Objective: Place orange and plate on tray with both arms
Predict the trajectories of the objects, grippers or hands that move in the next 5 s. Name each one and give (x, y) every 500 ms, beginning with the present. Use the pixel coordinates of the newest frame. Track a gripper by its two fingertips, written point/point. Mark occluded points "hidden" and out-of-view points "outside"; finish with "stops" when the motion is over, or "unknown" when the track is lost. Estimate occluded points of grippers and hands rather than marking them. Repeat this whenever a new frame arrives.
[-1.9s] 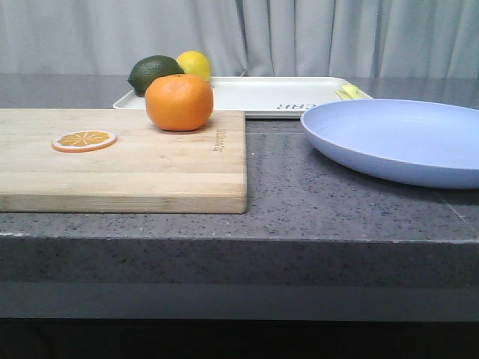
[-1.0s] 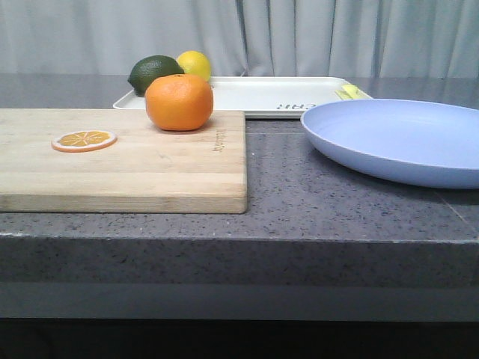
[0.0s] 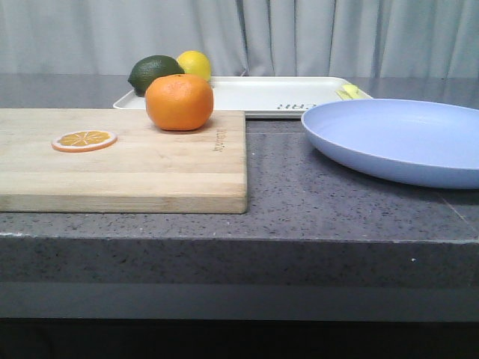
whole orange: (179, 102) (179, 102) (179, 102) (179, 102) (179, 102) (179, 102) (179, 102) (183, 100) (259, 107) (334, 113) (409, 120)
left black gripper: outside outside outside outside outside (138, 75)/(208, 81) (146, 93)/(214, 104) (153, 96)/(222, 111) (227, 98)/(303, 113) (300, 100)/(383, 115) (373, 102)/(463, 117)

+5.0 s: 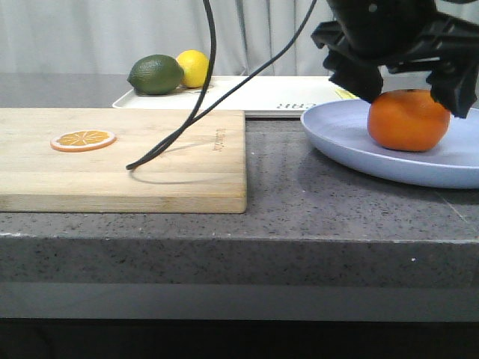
whole orange: (409, 120) (409, 120) (409, 120) (409, 120) (409, 120) (409, 120) (409, 120) (409, 121) (392, 103) (345, 66) (273, 52)
light blue plate: (417, 142) (417, 142) (417, 142) (417, 142) (417, 142) (417, 142) (417, 142) (418, 142) (402, 122) (358, 83) (283, 67)
right black gripper: outside outside outside outside outside outside outside outside outside (440, 95)/(449, 106) (353, 74)/(360, 86)

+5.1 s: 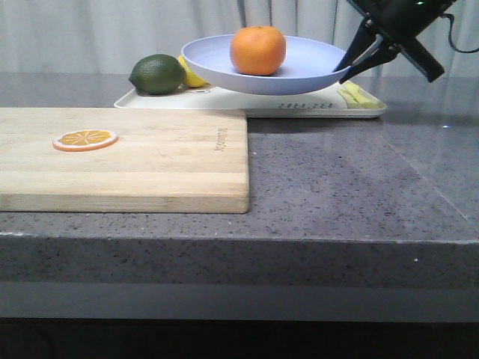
whole orange: (257, 51) (259, 73) (258, 75) stops
light blue plate: (266, 64) (268, 82) (267, 84) (266, 88) stops
right black gripper: (334, 72)/(340, 83) (326, 87)/(332, 96) (325, 88)/(329, 99) (317, 88)/(338, 103) outside outside outside outside outside outside outside

